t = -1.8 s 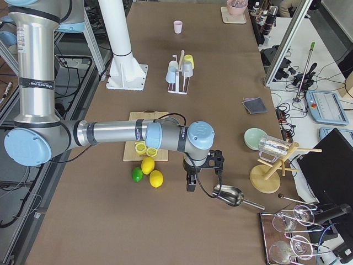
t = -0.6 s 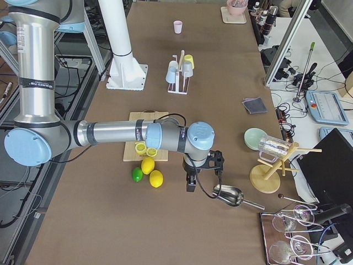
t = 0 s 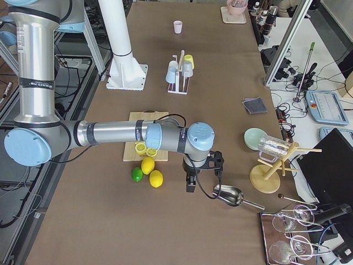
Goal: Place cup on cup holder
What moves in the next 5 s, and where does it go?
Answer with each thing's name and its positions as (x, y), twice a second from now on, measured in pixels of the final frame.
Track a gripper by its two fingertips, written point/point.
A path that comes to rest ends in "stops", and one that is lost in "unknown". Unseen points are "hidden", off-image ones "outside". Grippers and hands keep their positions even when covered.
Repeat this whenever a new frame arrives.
robot's left gripper: outside/(191, 4) (192, 3)/(189, 8) (193, 3)/(189, 8) (197, 3)/(192, 8) (198, 10)/(192, 16) (194, 16)/(186, 21) (186, 24)/(177, 27) (181, 27)/(172, 29) (181, 27)/(171, 29) (184, 27)/(174, 28) (184, 28)/(174, 29)
robot's right gripper: (189, 168)/(189, 188) (189, 169)/(189, 189) (189, 169)/(189, 189) (189, 169)/(189, 189) (189, 169)/(189, 189) (190, 167)/(190, 187) (192, 166)/(192, 186) (191, 167)/(191, 187) (194, 165)/(195, 184) (199, 153)/(204, 170) (206, 139)/(213, 155)

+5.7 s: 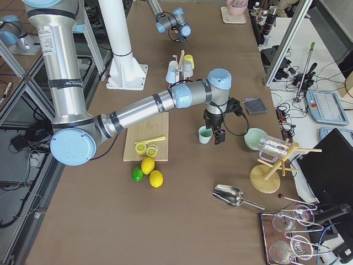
robot's left gripper: (183, 27)/(173, 28) (182, 27)/(173, 28) (182, 26)/(172, 27) (181, 26)/(172, 27) (182, 26)/(173, 27) (182, 26)/(173, 27) (180, 25)/(173, 26) (181, 24)/(175, 25) (188, 19)/(181, 20) (194, 15)/(187, 17) (201, 15)/(194, 18)
robot's right gripper: (208, 129)/(217, 143) (206, 118)/(215, 130) (205, 113)/(217, 122) (205, 111)/(217, 118) (209, 109)/(221, 117) (203, 110)/(216, 117) (201, 116)/(215, 122) (206, 117)/(221, 121) (202, 119)/(217, 123) (200, 122)/(215, 126) (199, 125)/(214, 129)

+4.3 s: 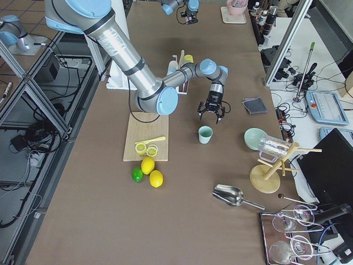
pink cup: hidden hidden (203, 12) (204, 9) (207, 10) (210, 13) (212, 17) (213, 17) (206, 20) (193, 25) (180, 30)
robot's left gripper: (191, 16)/(184, 18) (198, 15)/(191, 17) (205, 13)/(197, 16) (207, 7)/(199, 11) (209, 12)/(202, 17) (213, 16)/(207, 21) (218, 20)/(211, 25) (218, 20)/(211, 26) (220, 18)/(212, 24) (210, 23)/(202, 28) (187, 33)/(177, 35)
robot's right gripper: (201, 121)/(215, 124) (200, 124)/(214, 127) (199, 126)/(214, 130) (199, 128)/(213, 133) (197, 131)/(211, 136) (196, 133)/(211, 138) (196, 133)/(211, 138) (196, 133)/(210, 138) (195, 133)/(209, 138) (196, 134)/(207, 138) (200, 132)/(211, 136)

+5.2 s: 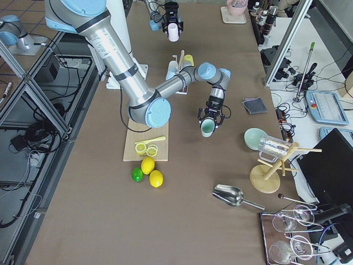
pink cup: (173, 32) (172, 37) (171, 42) (170, 46) (170, 49) (170, 50) (170, 51) stops
mint green cup: (207, 128) (209, 117) (210, 103) (210, 89) hidden hidden hidden (197, 64) (195, 63) (191, 62) (189, 62)
robot's left gripper: (178, 37)/(168, 38) (176, 41)/(166, 41) (176, 45)/(167, 48) (174, 50)/(165, 52) (175, 53)/(166, 56) stops
robot's right gripper: (201, 128)/(212, 132) (202, 115)/(214, 119) (204, 105)/(215, 109) (206, 82)/(216, 87) (205, 71)/(216, 76) (208, 70)/(218, 74) (207, 70)/(217, 74) (197, 64)/(207, 68) (190, 62)/(200, 66) (188, 62)/(197, 65) (185, 63)/(194, 66)

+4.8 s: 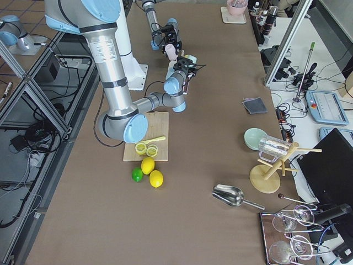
pink cup: (171, 52) (172, 54) (173, 56) (174, 57) stops
mint green cup: (189, 62) (188, 63) (187, 65) (186, 67) (186, 70) (186, 73) (186, 75) stops
robot's left gripper: (176, 56)/(167, 58) (176, 56)/(167, 58) (177, 56)/(168, 59) (179, 55)/(167, 58) (179, 55)/(167, 58) (181, 53)/(168, 56) (188, 48)/(176, 52) (200, 44)/(188, 48) (209, 39)/(198, 44) (210, 29)/(201, 36) (208, 26)/(202, 33)
robot's right gripper: (185, 62)/(195, 66) (184, 64)/(193, 67) (183, 64)/(192, 67) (181, 67)/(191, 70) (178, 66)/(191, 71) (179, 69)/(192, 73) (178, 80)/(192, 85) (180, 97)/(192, 106) (189, 115)/(198, 128) (198, 138)/(204, 154) (195, 159)/(194, 177)

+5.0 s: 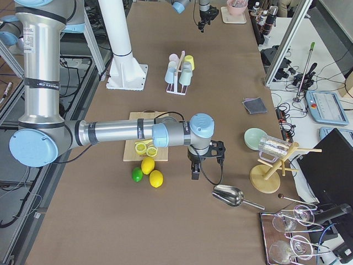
robot's left gripper: (208, 27)/(202, 34) (209, 10)/(206, 17) outside/(203, 1) outside outside outside stops
robot's right gripper: (195, 158)/(195, 176) (193, 172)/(190, 191) (194, 175)/(190, 194) (191, 176)/(186, 195) (192, 176)/(188, 195) stops

